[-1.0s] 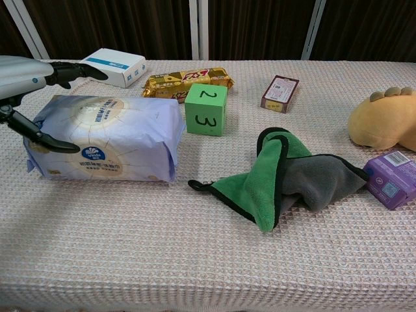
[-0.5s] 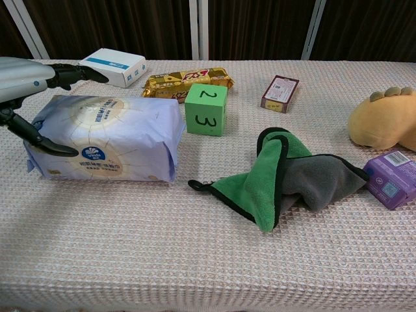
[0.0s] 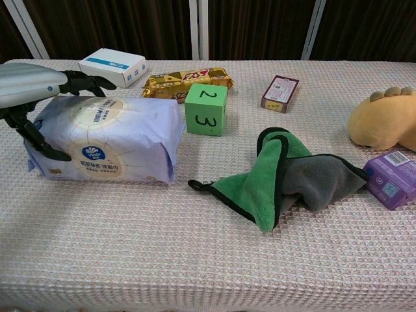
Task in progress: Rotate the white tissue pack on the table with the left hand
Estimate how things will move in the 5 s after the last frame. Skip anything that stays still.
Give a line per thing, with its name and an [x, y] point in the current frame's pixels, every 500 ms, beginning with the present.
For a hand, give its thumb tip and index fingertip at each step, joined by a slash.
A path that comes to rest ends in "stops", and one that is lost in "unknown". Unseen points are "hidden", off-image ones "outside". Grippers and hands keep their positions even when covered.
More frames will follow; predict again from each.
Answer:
pale lavender-white tissue pack: [104, 138] [94, 127] [81, 146] [74, 150] [86, 126] [99, 110] [97, 115] [97, 115] [96, 113] [88, 111] [72, 149]
left robot hand: [71, 159]/[116, 88] [64, 142]/[105, 86] [45, 151]/[92, 101] [44, 147]/[72, 105] [64, 113]/[95, 72] [69, 90]/[91, 43] [58, 102]/[91, 37] [70, 130]/[106, 65] [76, 134]/[104, 75] [70, 124]/[90, 70] [42, 158]/[78, 107]

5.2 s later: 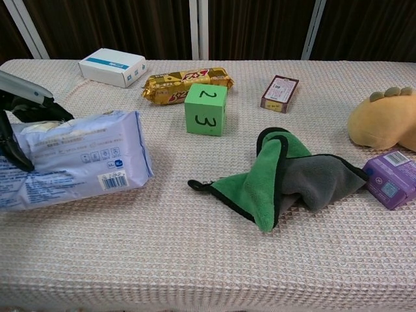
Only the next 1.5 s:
pale lavender-white tissue pack: [67, 161] [79, 129] [92, 117] [93, 116]
left robot hand: [32, 169]/[74, 120] [56, 132]/[94, 81] [68, 84]/[86, 14] outside

